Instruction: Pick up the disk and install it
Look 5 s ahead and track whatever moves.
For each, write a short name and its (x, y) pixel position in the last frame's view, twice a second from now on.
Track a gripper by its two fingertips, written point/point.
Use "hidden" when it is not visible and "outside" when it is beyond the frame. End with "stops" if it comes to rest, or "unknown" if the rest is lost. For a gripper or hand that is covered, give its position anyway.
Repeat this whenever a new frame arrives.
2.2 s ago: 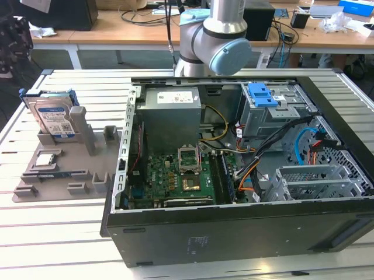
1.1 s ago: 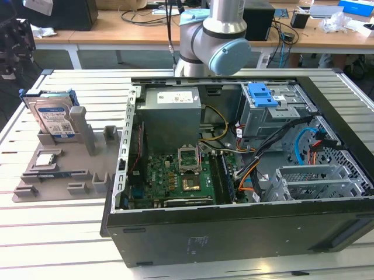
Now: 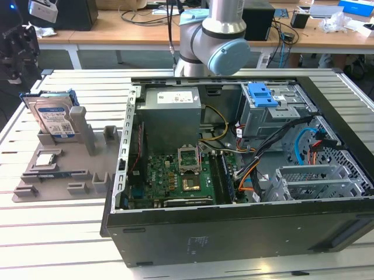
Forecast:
black robot gripper: (16, 87)/(27, 73) (22, 93)/(32, 79) (28, 100)/(36, 85) (33, 106)/(41, 92) (38, 112)/(45, 97) (39, 114)/(46, 99) (39, 114)/(46, 101) (40, 114)/(45, 103) stops

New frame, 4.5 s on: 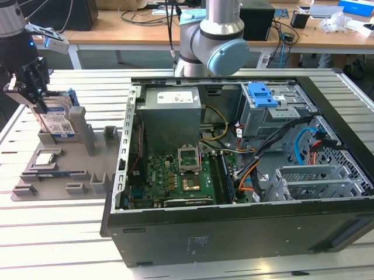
hard disk in blue caddy: (54, 115) (54, 115) (54, 115) (54, 115) (53, 114) (53, 112) (52, 110) (52, 109) (51, 106) (50, 104) (49, 102)
black robot gripper: (41, 113)/(44, 106) (41, 113)/(44, 106) (41, 113)/(44, 106) (41, 113)/(44, 106) (41, 112)/(44, 104) (40, 110)/(43, 102) (39, 108)/(42, 101) (38, 106)/(41, 99) (36, 104)/(39, 96) (35, 100)/(38, 93) (34, 99)/(36, 91)

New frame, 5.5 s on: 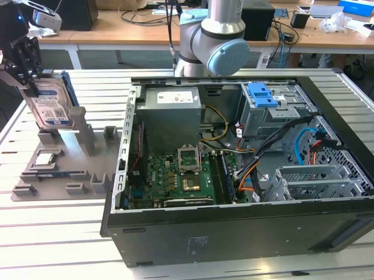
hard disk in blue caddy: (48, 100) (46, 95) (44, 90) (43, 87) (42, 84) (41, 82) (40, 79) (39, 76) (38, 72) (35, 66) (33, 60)
black robot gripper: (33, 97)/(36, 89) (29, 91)/(32, 83) (26, 86)/(30, 78) (25, 82)/(28, 75) (23, 80)/(26, 72) (21, 76)/(25, 69) (20, 74)/(23, 66) (18, 70)/(21, 63) (16, 66)/(19, 59) (12, 59)/(16, 52) (9, 53)/(13, 46)

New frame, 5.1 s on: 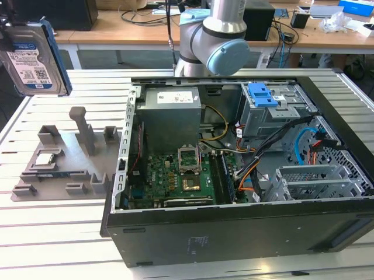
hard disk in blue caddy: (32, 58) (29, 51) (25, 43) (22, 36) (18, 28) (14, 21) (11, 14) (8, 8) (6, 3) (8, 2) (12, 1)
black robot gripper: (8, 51)/(12, 44) (5, 43)/(9, 36) (1, 35)/(5, 28) outside outside outside outside outside outside outside outside

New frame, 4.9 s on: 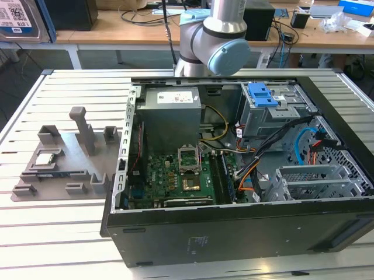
hard disk in blue caddy: (9, 1) (20, 1) (32, 1) (43, 1) (54, 1) (64, 1) (75, 1) (87, 1) (99, 1) (110, 1) (123, 1)

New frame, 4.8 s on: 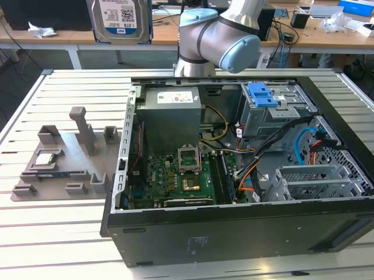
hard disk in blue caddy: (119, 1) (131, 1) (142, 1) (154, 1) (164, 1) (173, 1) (179, 2) (183, 3) (187, 4) (191, 5) (194, 6)

